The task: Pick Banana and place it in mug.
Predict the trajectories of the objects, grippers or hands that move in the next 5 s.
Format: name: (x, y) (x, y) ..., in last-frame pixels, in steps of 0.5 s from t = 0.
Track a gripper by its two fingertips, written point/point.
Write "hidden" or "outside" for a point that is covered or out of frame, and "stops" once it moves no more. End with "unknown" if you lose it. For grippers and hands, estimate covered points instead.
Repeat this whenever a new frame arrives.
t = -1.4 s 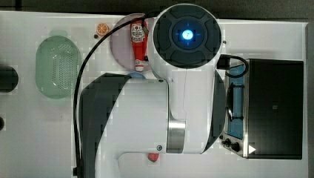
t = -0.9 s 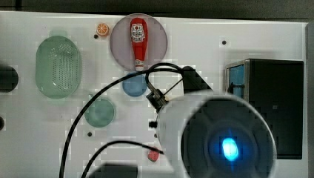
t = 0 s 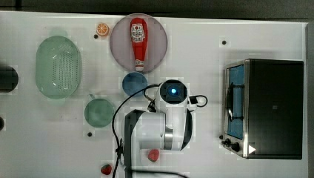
peeled yellow toy banana: hidden hidden (166, 105) hidden hidden hidden hidden hidden (104, 113) hidden hidden
gripper: (176, 123)/(157, 112) (174, 109)/(155, 105) (177, 106)/(159, 103) (169, 105)/(160, 104) (172, 103)/(163, 102) (160, 102)/(148, 100) (123, 112)/(111, 109) (101, 121)/(90, 116) (109, 118)/(94, 109) (111, 121)/(91, 110) (128, 105)/(108, 89)

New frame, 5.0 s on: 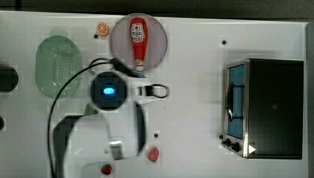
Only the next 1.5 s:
gripper: (132, 104)/(112, 87) (187, 103)/(169, 77) (204, 121)/(183, 90) (196, 118)/(175, 89)

